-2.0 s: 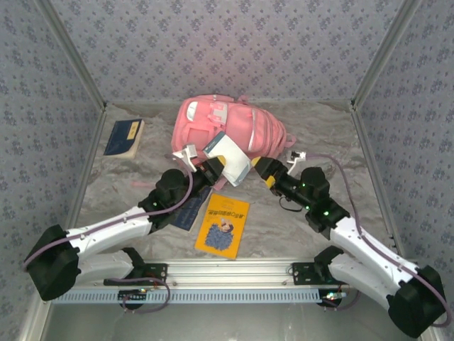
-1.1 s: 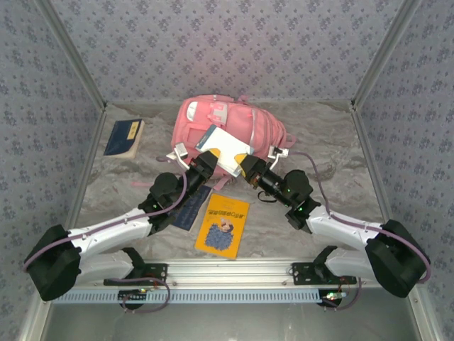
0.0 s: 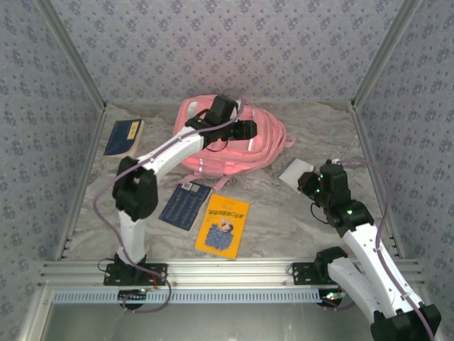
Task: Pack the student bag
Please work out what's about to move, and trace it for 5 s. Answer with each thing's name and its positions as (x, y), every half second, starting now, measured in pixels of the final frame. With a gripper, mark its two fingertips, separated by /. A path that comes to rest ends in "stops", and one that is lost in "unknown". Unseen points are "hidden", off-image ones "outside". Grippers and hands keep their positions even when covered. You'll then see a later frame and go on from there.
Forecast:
pink backpack: (228, 134) (228, 134) (228, 134) (228, 134) (228, 134) (228, 134) (229, 134) (232, 136) (234, 143) (233, 147) (227, 146)
white book with grey edge: (297, 175) (302, 178) (299, 179) (296, 180) (294, 182) (292, 183) (294, 181) (295, 169) (275, 158) (256, 153) hidden
robot's left gripper: (241, 132)/(254, 130) (253, 127)/(263, 127) (252, 133)/(260, 133) (247, 135)/(255, 135) (250, 135)/(257, 134) (254, 135)/(260, 135) (258, 136)/(258, 136) (241, 106)/(241, 106) (240, 117)/(240, 117) (235, 116)/(235, 116) (231, 111)/(231, 111)
robot's right gripper: (303, 178)/(305, 179) (308, 179)/(310, 181) (306, 182)/(307, 184) (303, 182)/(305, 184) (301, 184)/(303, 185) (300, 184)/(301, 186) (301, 184)/(302, 186) (306, 173)/(308, 175) (283, 159)/(285, 160) (253, 151)/(255, 152) (218, 144)/(223, 148)

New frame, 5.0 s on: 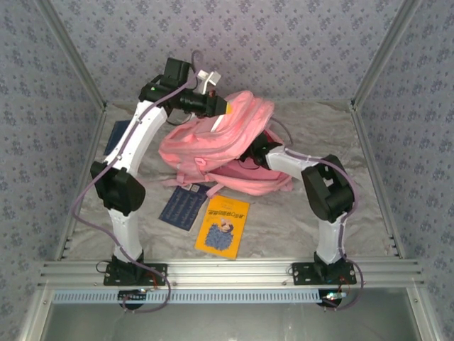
pink backpack: (227, 146) (227, 144) (229, 151) (231, 155) (231, 154) (231, 154) (231, 154) (231, 154) (231, 154) (232, 153) (242, 148)
navy book with yellow label: (124, 139) (124, 139) (124, 139) (124, 139) (124, 139) (124, 139) (127, 141) (140, 151) (155, 163) stops
robot's left gripper: (231, 111)/(231, 111) (225, 108)/(225, 108) (232, 112)/(232, 112) (228, 139)/(236, 138) (142, 125)/(155, 115) (127, 134)/(139, 125) (134, 142)/(146, 134) (148, 153)/(159, 144) (152, 163)/(164, 154) (134, 155)/(146, 146) (137, 160)/(147, 150)
robot's right gripper: (218, 144)/(223, 148) (231, 139)/(245, 151) (275, 147)/(292, 157) (283, 158)/(304, 165) (249, 177)/(269, 176) (240, 182)/(260, 180) (237, 183)/(256, 181) (238, 180)/(257, 177) (219, 181)/(235, 176) (160, 186)/(173, 180) (167, 176)/(181, 172)

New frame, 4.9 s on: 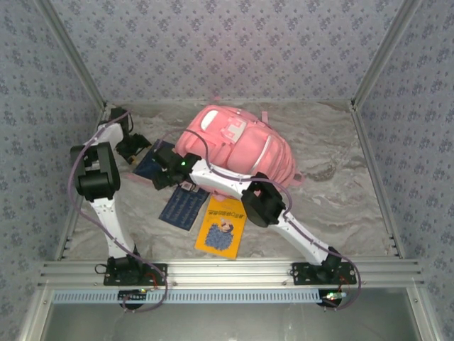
pink backpack: (235, 151) (269, 137) stops
navy book with yellow label: (155, 161) (162, 161) (172, 161) (174, 160) (174, 160) (174, 159) (174, 159) (177, 156) (182, 149) (192, 150) (197, 168)
robot's left gripper: (137, 160)/(148, 150) (145, 165)/(155, 154) (156, 169)/(165, 159) (158, 170)/(166, 160) (158, 170)/(166, 160) (158, 170)/(166, 160) (158, 170)/(166, 160) (157, 170)/(168, 158) (153, 169)/(166, 154) (165, 168)/(176, 153) (168, 173)/(178, 159)
robot's right gripper: (160, 181)/(174, 176) (192, 165)/(207, 163) (174, 157)/(187, 159) (181, 161)/(194, 163) (179, 155)/(192, 158) (178, 157)/(188, 160) (180, 159)/(181, 159) (179, 150)/(179, 150) (181, 133)/(181, 133) (190, 141)/(190, 141) (198, 164)/(198, 164)

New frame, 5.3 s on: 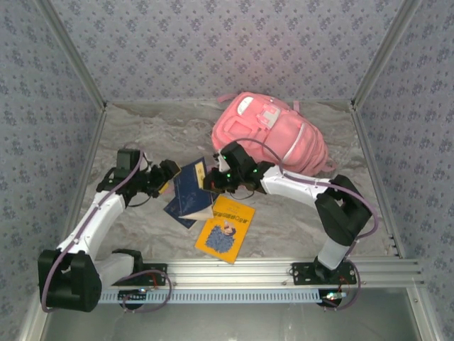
navy book with yellow label: (194, 189) (196, 193) (197, 197) (197, 196) (200, 192) (206, 189) (201, 173) (196, 146) (198, 140) (201, 135) (203, 134)
yellow picture book: (226, 229) (231, 230) (236, 232) stops
robot's left gripper: (168, 184)/(179, 170) (170, 197)/(181, 184) (173, 200)/(184, 188) (181, 196)/(190, 187) (185, 187)/(186, 186) (191, 182)/(191, 182) (183, 166)/(183, 166) (178, 142)/(178, 142) (179, 134)/(179, 134) (181, 138)/(181, 138) (191, 146)/(195, 137)
robot's right gripper: (203, 187)/(203, 187) (209, 198)/(209, 198) (207, 198)/(207, 198) (207, 197)/(207, 197) (209, 194)/(209, 194) (208, 190)/(215, 195) (221, 177)/(236, 185) (207, 158)/(216, 172) (195, 149)/(200, 164) (209, 134)/(212, 139) (214, 135)/(215, 137)

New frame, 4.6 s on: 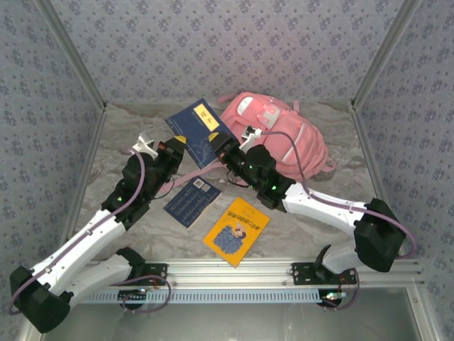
navy book with yellow label: (201, 134) (204, 134) (201, 134) (198, 134) (207, 137) (266, 152) (323, 169) (341, 184) (334, 181) (324, 176) (314, 171)
robot's left gripper: (183, 139)/(183, 139) (196, 148)/(200, 139) (201, 143)/(201, 142) (197, 143)/(197, 142) (200, 146)/(200, 144) (212, 138)/(224, 133) (273, 129)/(282, 129) (290, 149)/(298, 150) (294, 150)/(298, 150) (292, 148)/(292, 148) (269, 112)/(269, 112)
robot's right gripper: (212, 135)/(213, 137) (214, 136)/(214, 137) (216, 136)/(219, 142) (215, 136)/(217, 141) (215, 139)/(216, 141) (283, 136)/(284, 138) (337, 172)/(339, 174) (349, 178)/(351, 181) (341, 177)/(343, 179) (338, 176)/(340, 178) (319, 170)/(321, 171)

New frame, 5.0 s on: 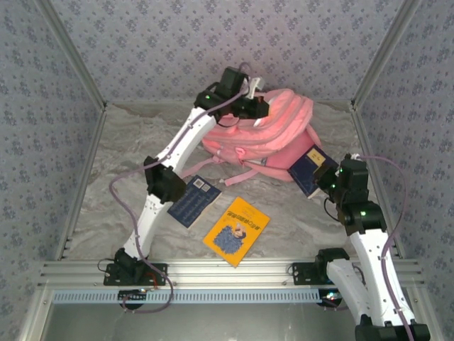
pink backpack: (264, 134) (256, 134) (250, 135) (242, 132) (238, 130) (239, 135) stops
white book with grey edge: hidden hidden (241, 151) (233, 147) (229, 145) (229, 150) hidden hidden hidden hidden hidden
navy book with yellow label: (314, 171) (293, 157) (270, 144) (247, 141) (239, 140) (240, 143) hidden hidden hidden hidden hidden
robot's left gripper: (269, 113)/(269, 113) (256, 110)/(256, 110) (245, 104)/(245, 104) (236, 98)/(236, 98) (232, 95)/(232, 95) (237, 103)/(237, 103) (243, 133)/(249, 131) (179, 169)/(189, 160) (165, 181)/(175, 172) (175, 194)/(185, 185) (181, 200)/(189, 191)
robot's right gripper: (320, 170)/(322, 171) (300, 152)/(301, 154) (273, 139)/(273, 141) (240, 128)/(243, 131) (243, 130)/(259, 139) (276, 147)/(293, 156) (281, 164)/(301, 170) (219, 181)/(237, 179) (199, 203)/(217, 201) (200, 202)/(218, 204) (202, 194)/(219, 198)

